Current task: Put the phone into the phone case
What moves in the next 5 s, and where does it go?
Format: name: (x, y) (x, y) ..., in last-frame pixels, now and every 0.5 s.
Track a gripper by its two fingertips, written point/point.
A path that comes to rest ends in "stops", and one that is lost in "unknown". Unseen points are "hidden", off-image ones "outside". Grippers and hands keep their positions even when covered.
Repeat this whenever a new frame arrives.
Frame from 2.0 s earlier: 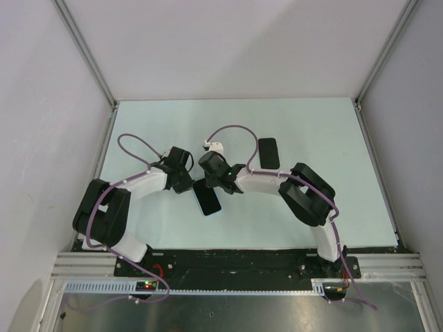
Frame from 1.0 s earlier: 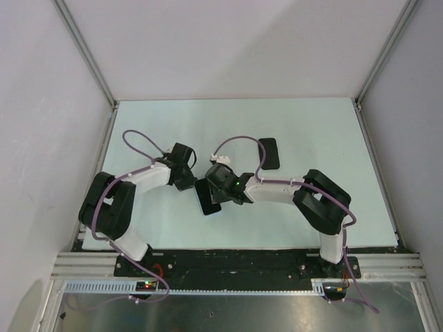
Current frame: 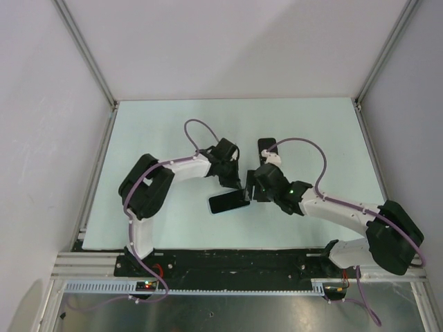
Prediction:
robot's left gripper: (241, 188)/(241, 188) (228, 176)/(228, 176) (204, 201)/(205, 201) (209, 203)/(209, 203) stops
robot's right gripper: (244, 192)/(261, 192) (251, 203)/(258, 202) (248, 207)/(252, 206) (248, 206)/(251, 206) (249, 203)/(249, 203) (245, 203)/(250, 202) (247, 206)/(251, 205) (248, 207)/(251, 207) stops

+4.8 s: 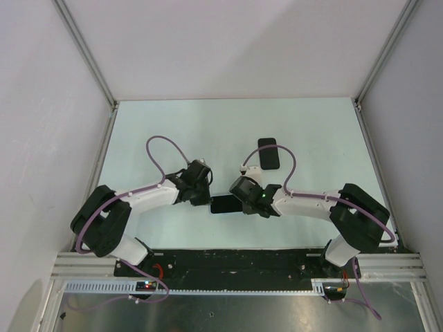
robot's left gripper: (211, 203)/(211, 203) (212, 202)/(212, 202) (212, 204)/(212, 204) (219, 218)/(219, 218) (220, 210)/(220, 210) (215, 196)/(215, 196) (213, 202)/(213, 202) (219, 207)/(219, 207) stops
robot's right gripper: (249, 209)/(250, 209) (246, 206)/(254, 205) (244, 185)/(251, 185) (242, 187)/(245, 186) (246, 193)/(249, 192) (247, 207)/(250, 206) (244, 205)/(249, 205) (243, 206)/(245, 206) (243, 207)/(244, 206) (241, 204)/(242, 204) (240, 206)/(245, 206)

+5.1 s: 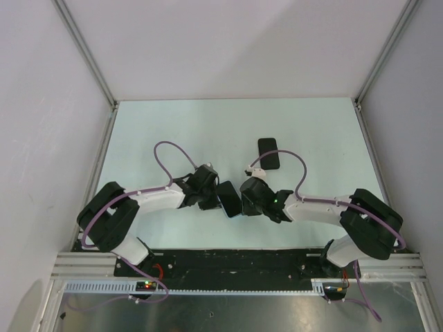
black phone: (230, 199) (230, 199) (230, 199) (230, 199) (230, 199) (232, 200) (233, 201) (233, 201) (233, 201) (236, 182) (241, 160)
light blue phone case: (230, 200) (230, 200) (230, 200) (230, 200) (230, 200) (232, 201) (233, 202) (233, 202) (233, 202) (236, 183) (241, 161)
robot's left gripper: (221, 206)/(221, 206) (221, 206)/(221, 206) (221, 206)/(221, 206) (221, 207)/(221, 207) (220, 207)/(220, 207) (219, 203)/(219, 203) (208, 195)/(209, 195) (207, 196)/(208, 196) stops
robot's right gripper: (241, 209)/(246, 209) (243, 211)/(246, 211) (243, 212)/(246, 212) (245, 213)/(247, 212) (236, 210)/(242, 209) (230, 206)/(246, 203) (231, 205)/(251, 196) (229, 210)/(247, 198) (226, 209)/(243, 197) (231, 189)/(245, 185) (236, 160)/(251, 159)

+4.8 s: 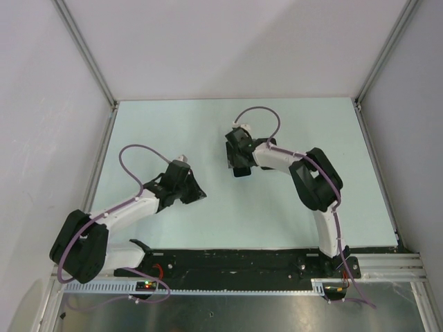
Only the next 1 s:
robot's left gripper: (204, 195)/(205, 195) (204, 195)/(205, 195) (194, 198)/(212, 190)
robot's right gripper: (235, 164)/(250, 162) (235, 160)/(252, 159) (236, 152)/(258, 153)

